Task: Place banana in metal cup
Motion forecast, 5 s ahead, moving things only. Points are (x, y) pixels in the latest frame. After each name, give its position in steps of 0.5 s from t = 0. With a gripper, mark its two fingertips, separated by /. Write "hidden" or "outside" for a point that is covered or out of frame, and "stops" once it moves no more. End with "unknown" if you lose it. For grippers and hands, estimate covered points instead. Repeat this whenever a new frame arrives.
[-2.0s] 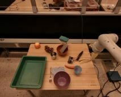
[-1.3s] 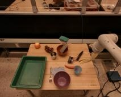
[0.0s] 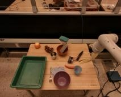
pale yellow banana: (85, 61) (85, 61) (85, 61) (85, 61) (85, 61) (85, 63) (85, 63) (86, 57) (88, 50) (79, 45) (71, 44)
robot's right gripper: (91, 58)/(89, 46) (91, 58)/(89, 46) (88, 60)/(86, 49) (86, 64)/(83, 54) (84, 67)/(82, 58) (83, 64)/(83, 61) (84, 62)/(84, 62) (85, 60)/(85, 59) (86, 52)/(86, 51) (79, 44)/(79, 44) (66, 46)/(66, 45)

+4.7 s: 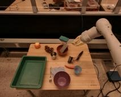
pale yellow banana: (76, 43) (68, 45) (63, 46) (60, 47) (55, 50) (52, 53) (51, 53) (50, 52) (51, 50) (52, 50) (52, 51)
robot's right gripper: (74, 44)/(74, 44) (61, 47)/(61, 46) (61, 47)/(61, 47) (58, 48)/(58, 48) (53, 52)/(52, 51) (51, 54)/(50, 54) (49, 54)/(49, 54) (48, 52)/(48, 51) (48, 50)/(48, 49) (50, 50)/(50, 50) (50, 51)/(50, 50)

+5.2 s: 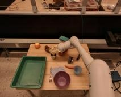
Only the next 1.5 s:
robot's right gripper: (50, 51)/(50, 51) (50, 54)/(49, 50) (50, 56)/(49, 47) (50, 56)/(49, 47)

